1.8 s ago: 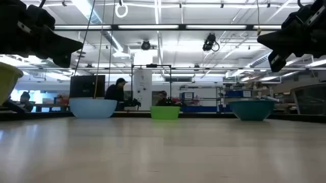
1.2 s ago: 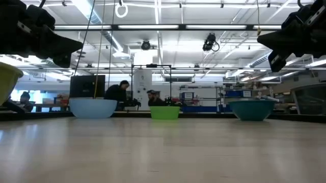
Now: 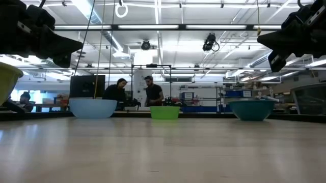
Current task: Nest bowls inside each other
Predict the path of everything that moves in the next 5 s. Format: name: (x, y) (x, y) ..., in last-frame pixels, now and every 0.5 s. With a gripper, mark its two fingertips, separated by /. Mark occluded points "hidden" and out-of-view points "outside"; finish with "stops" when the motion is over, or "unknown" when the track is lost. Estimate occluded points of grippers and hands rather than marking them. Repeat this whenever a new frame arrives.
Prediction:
light blue bowl: (93, 108) (93, 108) (93, 108) (93, 108) (93, 108) (93, 108) (93, 108) (92, 108) (97, 92) (64, 39) hidden
robot's left gripper: (81, 46)/(81, 45) (81, 46)/(81, 45) (84, 34)/(83, 33) (79, 7)/(79, 6) (90, 46)/(90, 44) (79, 76)/(87, 70) (71, 94)/(81, 92) (64, 105)/(74, 105) (76, 101)/(76, 101) (83, 52)/(83, 52) outside
robot's right gripper: (258, 40)/(258, 41) (258, 40)/(258, 41) (255, 27)/(254, 29) (252, 38)/(252, 39) (226, 47)/(227, 51) (189, 63)/(195, 70) (179, 65)/(186, 71) (182, 68)/(189, 74) (183, 69)/(188, 73) (184, 70)/(187, 73) (185, 71)/(188, 74)

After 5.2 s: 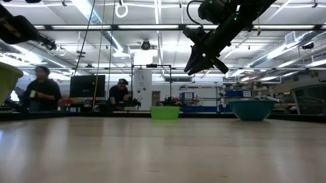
teal bowl: (252, 110) (252, 110) (252, 110) (252, 110) (252, 110) (227, 92) (202, 75) (187, 67) (188, 73) (188, 76) (179, 76)
robot's left gripper: outside outside (6, 57)/outside (76, 39)/(75, 25) (94, 50)/(102, 42) (111, 55)/(122, 48) (152, 69)/(162, 59) (159, 62)/(167, 53) (165, 68)/(173, 60) (166, 71)/(168, 70) (166, 70)/(166, 70)
robot's right gripper: (185, 71)/(188, 74) (187, 73)/(191, 76) (190, 75)/(194, 78) (227, 94)/(234, 93) (234, 114)/(240, 113) (219, 97)/(219, 97) (186, 69)/(186, 69) (188, 74)/(188, 74) (186, 76)/(186, 76) (187, 77)/(186, 76) (180, 66)/(180, 65)

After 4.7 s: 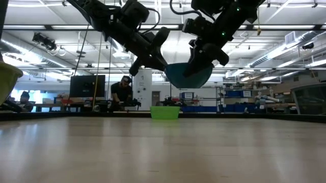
teal bowl: (188, 76) (172, 75) (134, 85) (80, 101) (68, 106) (67, 107) (70, 108) (78, 108) (91, 108) (94, 108) (96, 108)
robot's left gripper: (167, 71)/(167, 71) (162, 68)/(162, 68) (140, 58)/(140, 58) (124, 67)/(124, 67) (86, 92)/(86, 92) (71, 93)/(81, 93) (71, 99)/(85, 99) (94, 101)/(104, 98) (107, 90)/(116, 87) (84, 100)/(94, 98) (82, 108)/(85, 107)
robot's right gripper: (185, 75)/(184, 74) (178, 57)/(180, 57) (198, 44)/(203, 47) (205, 59)/(211, 62) (203, 72)/(210, 76) (199, 73)/(206, 78) stops

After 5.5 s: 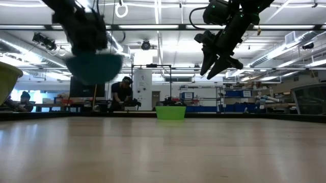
teal bowl: (94, 69) (5, 11) hidden hidden hidden hidden hidden hidden hidden hidden hidden
lime green bowl: (171, 112) (171, 112) (171, 112) (171, 112) (171, 112) (169, 112) (163, 96) (161, 77) (158, 75) (120, 53) (69, 23)
robot's left gripper: (95, 72)/(96, 71) (20, 30)/(18, 28) outside outside (30, 67)/(25, 52) (65, 72)/(73, 64) (122, 61)/(132, 53) (146, 55)/(153, 49) (143, 72)/(148, 70) (133, 74)/(133, 74) (30, 28)/(29, 28)
robot's right gripper: (201, 75)/(207, 79) (201, 75)/(207, 78) (200, 74)/(206, 78) (201, 75)/(208, 78) (186, 100)/(193, 104) (177, 108)/(183, 112) (174, 97)/(174, 97) (173, 77)/(173, 77) (170, 74)/(170, 74) (174, 57)/(179, 61) (212, 53)/(220, 55)

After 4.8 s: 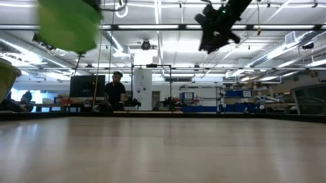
red bowl: hidden hidden hidden hidden hidden hidden hidden (201, 75) (178, 63) (143, 64) (52, 17)
robot's left gripper: (86, 43)/(86, 43) outside outside (70, 42)/(61, 22) (126, 44)/(131, 29) (128, 50)/(133, 38) (128, 52)/(134, 41) (159, 57)/(166, 47) (163, 63)/(169, 57) (155, 70)/(155, 69) (46, 41)/(46, 40)
robot's right gripper: (199, 50)/(206, 54) (216, 54)/(224, 56) (235, 59)/(239, 64) outside/(311, 65) outside outside outside (211, 72)/(212, 73) (188, 60)/(190, 61) (175, 42)/(180, 46) (189, 34)/(197, 41)

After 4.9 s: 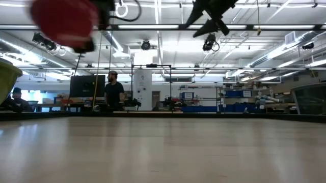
red bowl: (64, 19) (1, 8) hidden hidden hidden hidden hidden hidden hidden hidden hidden
robot's left gripper: (79, 47)/(79, 46) outside outside (10, 38)/outside outside outside outside (79, 16)/(79, 16) (75, 21)/(75, 21) (81, 32)/(81, 32) (82, 37)/(82, 37)
robot's right gripper: (184, 28)/(192, 36) (192, 41)/(201, 47) (193, 44)/(202, 50) (190, 40)/(198, 48) outside outside outside (237, 9)/(237, 9) (253, 23)/(253, 23) (256, 36)/(256, 36) (256, 39)/(256, 39)

